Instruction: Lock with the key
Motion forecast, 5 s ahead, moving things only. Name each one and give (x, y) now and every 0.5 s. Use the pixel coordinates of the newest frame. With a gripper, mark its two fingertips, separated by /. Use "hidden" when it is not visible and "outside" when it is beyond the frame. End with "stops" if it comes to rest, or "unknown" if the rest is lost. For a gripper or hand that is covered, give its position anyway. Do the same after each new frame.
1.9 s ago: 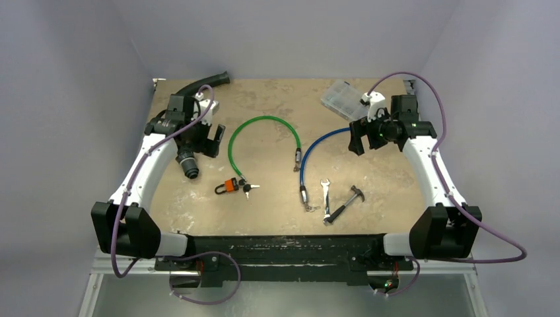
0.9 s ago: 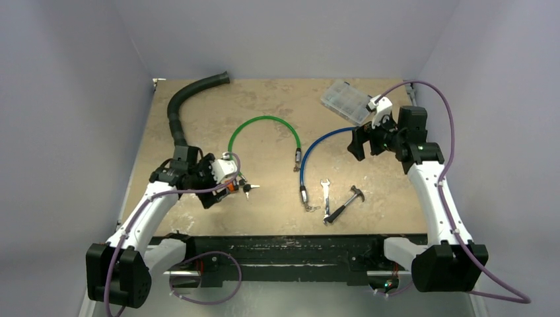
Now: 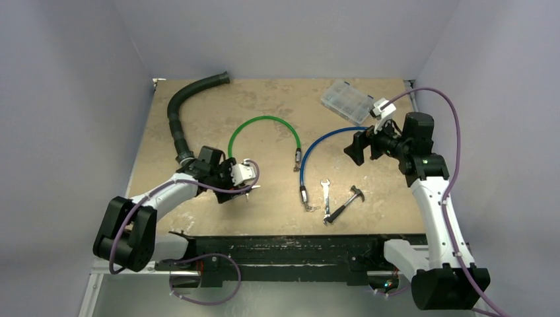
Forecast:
orange padlock: hidden hidden (267, 179) (284, 186) (289, 187) (290, 187) (291, 182) (299, 159) stops
bunch of black-headed keys: (248, 187) (255, 186) (281, 176) (302, 183) hidden hidden hidden hidden (317, 171) stops
robot's left gripper: (228, 177)/(233, 195) (233, 179)/(237, 188) (268, 170)/(271, 178) (291, 182)/(293, 187) (296, 182)/(298, 187) (299, 181)/(301, 185) (297, 176)/(300, 184) (265, 125)/(274, 146) (278, 146)/(280, 168) (285, 158)/(285, 160) (279, 159)/(280, 179)
robot's right gripper: (345, 148)/(365, 134) (342, 151)/(361, 135) (324, 168)/(334, 140) (303, 188)/(301, 158) (301, 192)/(296, 168) (300, 188)/(296, 173) (300, 186)/(298, 179) (307, 163)/(309, 156) stops

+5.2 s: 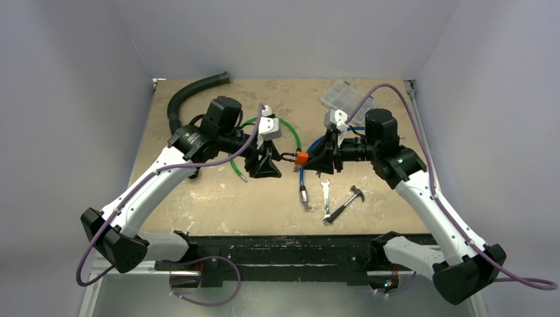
bunch of black-headed keys: (318, 172) (316, 176) (316, 176) (316, 175) (315, 175) (315, 174) hidden hidden hidden hidden (307, 158)
robot's left gripper: (281, 158)/(282, 174) (287, 154)/(288, 165) (285, 164)/(285, 167) (287, 166)/(287, 168) (289, 167)/(290, 169) (291, 168)/(291, 169) (292, 167)/(292, 169) (289, 149)/(291, 163) (288, 146)/(289, 154) (289, 151)/(290, 153) (283, 146)/(283, 148)
robot's right gripper: (304, 164)/(305, 157) (301, 169)/(302, 162) (301, 169)/(302, 162) (300, 169)/(301, 162) (298, 169)/(299, 162) (298, 169)/(299, 162) (296, 168)/(298, 161) (296, 162)/(297, 155) (299, 162)/(300, 154) (299, 162)/(301, 153) (310, 164)/(313, 149)

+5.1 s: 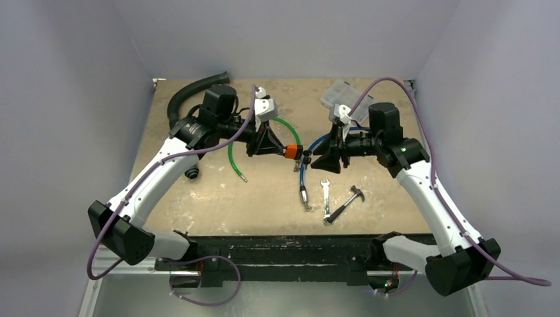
orange padlock: (290, 151) (289, 153) (289, 154) (285, 153) (270, 144) (265, 135) (262, 131) (258, 132) (259, 134) (263, 139) (267, 144)
bunch of black-headed keys: (307, 158) (307, 159) (307, 161) (308, 163) (315, 151) (311, 119) (305, 100) (297, 104) (292, 106) stops
robot's left gripper: (283, 147)/(283, 149) (283, 149)/(284, 151) (284, 149)/(284, 151) (281, 149)/(281, 151) (263, 142)/(264, 144) (260, 128)/(261, 129) (257, 130)/(258, 131) (251, 129)/(252, 130) (256, 130)/(257, 131) (259, 135)/(260, 135) (263, 142)/(264, 142)
robot's right gripper: (311, 165)/(313, 152) (310, 159)/(311, 150) (306, 157)/(306, 154) (308, 155)/(308, 155) (322, 147)/(322, 147) (313, 108)/(314, 108) (303, 94)/(304, 94) (292, 102)/(294, 102) (289, 92)/(300, 87) (284, 124)/(291, 99) (273, 161)/(275, 134)

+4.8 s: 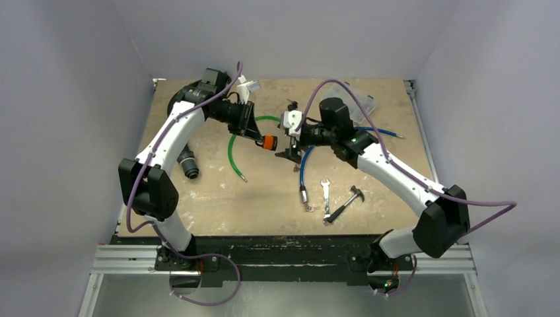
orange padlock: (266, 142) (268, 146) (270, 149) (272, 154) (276, 164) (279, 169) (282, 167) (281, 190) (275, 228) (274, 241) hidden
robot's left gripper: (261, 139)/(262, 139) (264, 145)/(265, 145) (265, 144)/(266, 144) (247, 125)/(256, 129) (254, 136)/(253, 159) (273, 163)/(268, 175) (277, 167)/(276, 169) (281, 161)/(281, 162) (279, 165)/(274, 182) (246, 148)/(255, 171) (198, 125)/(217, 125)
robot's right gripper: (275, 154)/(278, 127) (272, 158)/(275, 133) (273, 158)/(275, 139) (273, 157)/(273, 143) (284, 177)/(280, 167) (284, 181)/(280, 172) (285, 181)/(281, 172) (291, 182)/(283, 168) (294, 178)/(290, 166) (303, 215)/(294, 192) (286, 233)/(268, 218)

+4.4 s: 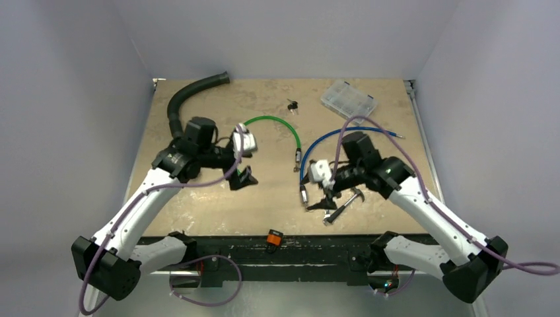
orange padlock: (274, 241) hidden hidden hidden hidden hidden (273, 124) hidden hidden hidden (277, 108)
robot's left gripper: (251, 156)/(258, 181) (199, 127)/(218, 127) (189, 134)/(209, 131) (190, 136)/(210, 133) (190, 136)/(210, 133) (190, 133)/(209, 130) (184, 110)/(204, 106) (183, 101)/(202, 97) (181, 106)/(202, 102) (182, 109)/(202, 105) (185, 115)/(205, 114)
robot's right gripper: (307, 208)/(300, 184) (287, 231)/(270, 216) (288, 237)/(268, 226) (285, 241)/(265, 233) (284, 239)/(268, 234) (281, 233)/(268, 227) (277, 140)/(282, 130) (275, 111)/(285, 108) (276, 109)/(287, 107) (272, 109)/(287, 108) (276, 96)/(292, 93)

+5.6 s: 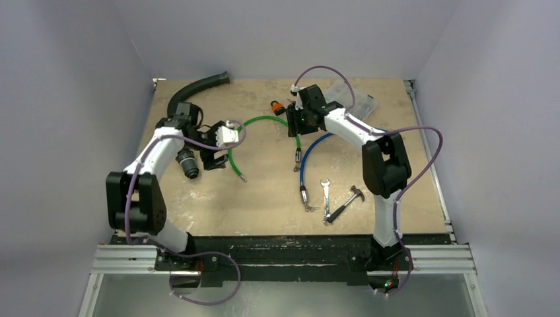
green cable lock: (264, 144) (264, 144) (265, 143) (267, 140) (270, 136) (271, 136) (272, 136) (271, 135) (269, 134) (266, 135) (264, 137)
robot's left gripper: (224, 145)/(225, 166) (240, 159)/(230, 172) (240, 165)/(239, 167) (261, 161)/(261, 163) (273, 152)/(273, 154) (270, 158)/(271, 159) (268, 158)/(268, 159) (267, 160)/(267, 161) (267, 158)/(267, 159) (266, 151)/(266, 152) (269, 155)/(270, 156)
robot's right gripper: (290, 135)/(302, 132) (293, 137)/(305, 136) (291, 144)/(303, 144) (288, 147)/(298, 147) (290, 147)/(295, 147) (295, 147)/(306, 148) (294, 123)/(307, 123) (294, 123)/(305, 122) (288, 121)/(294, 119) (286, 133)/(286, 133) (285, 136)/(286, 136)

